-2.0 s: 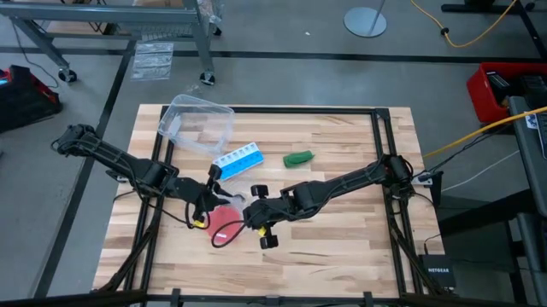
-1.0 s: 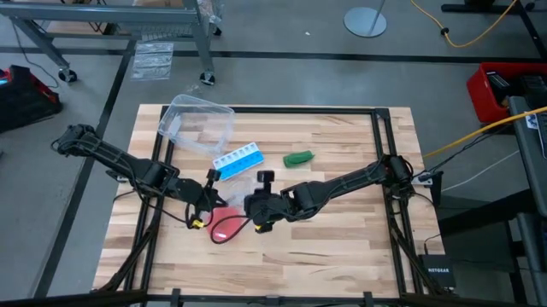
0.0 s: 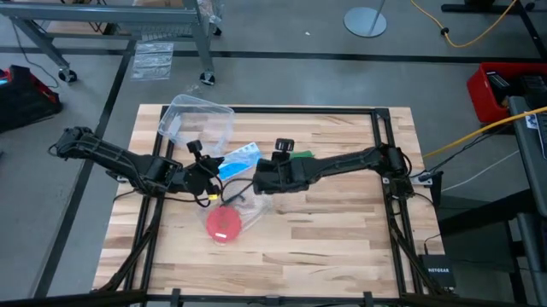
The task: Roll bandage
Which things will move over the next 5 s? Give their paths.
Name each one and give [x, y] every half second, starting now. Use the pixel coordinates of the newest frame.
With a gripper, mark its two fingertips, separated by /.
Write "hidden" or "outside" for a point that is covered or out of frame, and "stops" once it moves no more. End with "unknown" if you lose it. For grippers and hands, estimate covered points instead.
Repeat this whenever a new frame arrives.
green bandage roll: [298, 159] hidden [298, 159] [298, 159] [298, 159] [298, 159] [297, 163] [289, 194] hidden [253, 216] [246, 209]
clear plastic bag: [238, 160] [238, 156] [229, 142] [232, 147] [235, 152] [236, 154] [238, 159] [235, 159] [230, 162] [243, 178] [249, 186]
robot's left gripper: [224, 158]/[224, 158] [223, 158]/[223, 158] [223, 158]/[223, 158] [219, 158]/[219, 158] [219, 158]/[219, 158] [220, 159]/[220, 159] [220, 159]/[220, 159] [219, 159]/[219, 159] [212, 158]/[212, 158] [232, 181]/[232, 181] [236, 198]/[236, 198]
robot's right gripper: [274, 159]/[275, 155] [280, 163]/[280, 158] [294, 150]/[296, 144] [307, 160]/[309, 147] [303, 161]/[303, 147] [304, 164]/[304, 151] [305, 173]/[306, 168] [298, 200]/[299, 197] [284, 225]/[286, 221] [253, 227]/[255, 224] [246, 219]/[250, 217]

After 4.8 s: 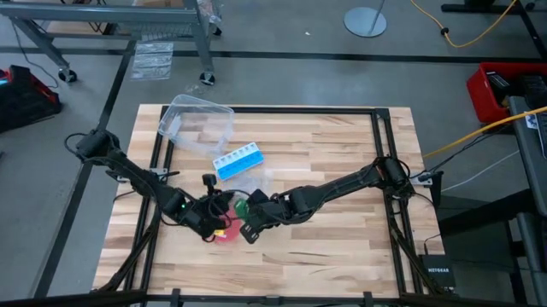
green bandage roll: [246, 211] [245, 208] [246, 206] [248, 206] [251, 206] [247, 208] [247, 203] [247, 197] [243, 199] [240, 191] [227, 189]
clear plastic bag: [250, 185] [248, 186] [246, 184] [246, 184] [244, 182] [249, 185] [243, 185] [237, 186] [232, 187] [227, 188] [215, 189]
robot's left gripper: [235, 193]/[235, 193] [237, 197]/[237, 197] [238, 197]/[238, 197] [241, 193]/[241, 193] [243, 194]/[243, 194] [244, 194]/[244, 194] [244, 200]/[244, 200] [241, 209]/[241, 209] [242, 216]/[242, 216] [241, 219]/[241, 219] [243, 213]/[243, 213]
robot's right gripper: [248, 222]/[252, 219] [245, 219]/[249, 217] [251, 218]/[254, 216] [249, 219]/[253, 218] [255, 219]/[259, 217] [248, 222]/[251, 220] [254, 218]/[258, 217] [250, 209]/[253, 208] [239, 209]/[242, 208] [237, 202]/[240, 201] [224, 199]/[230, 197]

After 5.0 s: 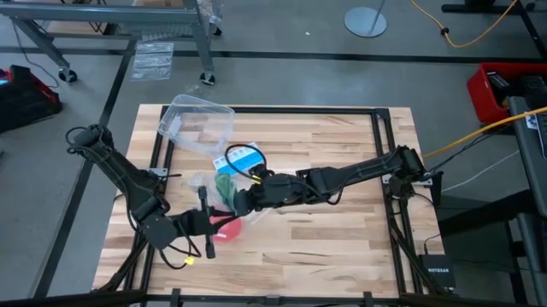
green bandage roll: [227, 189] [226, 182] [232, 186] [237, 183] [245, 190] [249, 195] [243, 195] [238, 194] [234, 192] [238, 195] [241, 197]
clear plastic bag: [215, 189] [214, 183] [220, 180] [226, 177] [236, 181] [239, 186] [235, 190] [230, 192] [225, 192] [229, 193] [232, 194]
robot's right gripper: [224, 199]/[230, 197] [222, 199]/[228, 199] [226, 207]/[232, 206] [229, 204]/[235, 204] [234, 207]/[240, 209] [241, 213]/[246, 214] [241, 206]/[246, 208] [240, 206]/[246, 207] [238, 202]/[244, 201] [242, 204]/[248, 202] [246, 207]/[249, 206]

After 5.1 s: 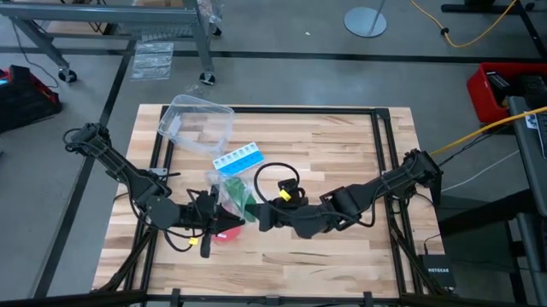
green bandage roll: [242, 197] [236, 189] [230, 189] [230, 187] [237, 183] [257, 186] [273, 197] stops
clear plastic bag: [232, 194] [229, 190] [227, 190] [229, 189] [236, 185] [256, 188] [272, 198] stops
robot's left gripper: [245, 221]/[245, 221] [247, 219]/[247, 219] [247, 220]/[247, 220] [248, 219]/[248, 219] [254, 210]/[254, 210] [273, 216]/[273, 216] [287, 229]/[287, 229] stops
robot's right gripper: [246, 206]/[248, 205] [240, 194]/[243, 194] [235, 194]/[241, 192] [236, 191]/[242, 189] [244, 187]/[248, 186] [261, 190]/[265, 188] [277, 202]/[282, 200] [277, 204]/[282, 201] [275, 205]/[285, 200] [277, 210]/[286, 205] [277, 204]/[286, 199]

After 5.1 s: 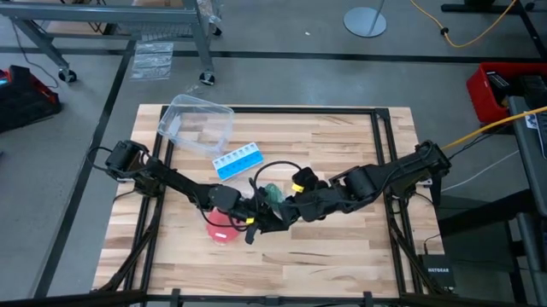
green bandage roll: [273, 197] [277, 200] [294, 235] [288, 244] [287, 221] [282, 212] [280, 215] stops
clear plastic bag: [273, 200] [277, 204] [291, 233] [287, 242] [286, 219] [279, 211] [278, 213] stops
robot's left gripper: [287, 231]/[287, 231] [287, 232]/[287, 232] [285, 235]/[285, 235] [275, 250]/[275, 250] [281, 221]/[281, 221] [275, 210]/[275, 210] [274, 209]/[274, 209] [270, 214]/[270, 214] stops
robot's right gripper: [278, 205]/[287, 200] [283, 211]/[291, 206] [289, 218]/[296, 212] [295, 224]/[301, 214] [293, 225]/[298, 214] [295, 203]/[299, 192] [296, 209]/[298, 197] [297, 215]/[299, 204] [286, 211]/[289, 199] [280, 214]/[282, 202] [279, 218]/[280, 212]

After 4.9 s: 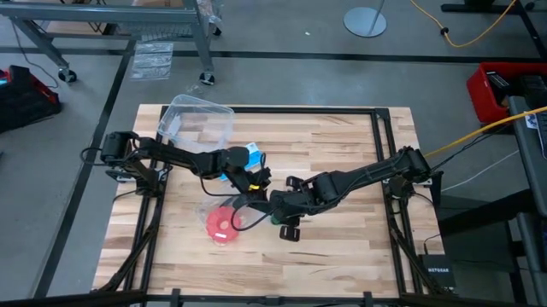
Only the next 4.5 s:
robot's left gripper: [272, 214]/[272, 214] [272, 213]/[272, 214] [277, 203]/[272, 208] [260, 209]/[255, 213] [266, 211]/[260, 217] [266, 217]/[260, 222] [269, 214]/[263, 220] [267, 218]/[262, 224] [266, 218]/[264, 220] [259, 212]/[259, 212]
robot's right gripper: [279, 218]/[280, 209] [284, 214]/[284, 214] [295, 212]/[295, 212] [297, 214]/[297, 214] [291, 216]/[291, 216] [290, 215]/[290, 215] [288, 215]/[288, 215] [290, 212]/[290, 212] [287, 214]/[287, 214] [284, 216]/[285, 215]

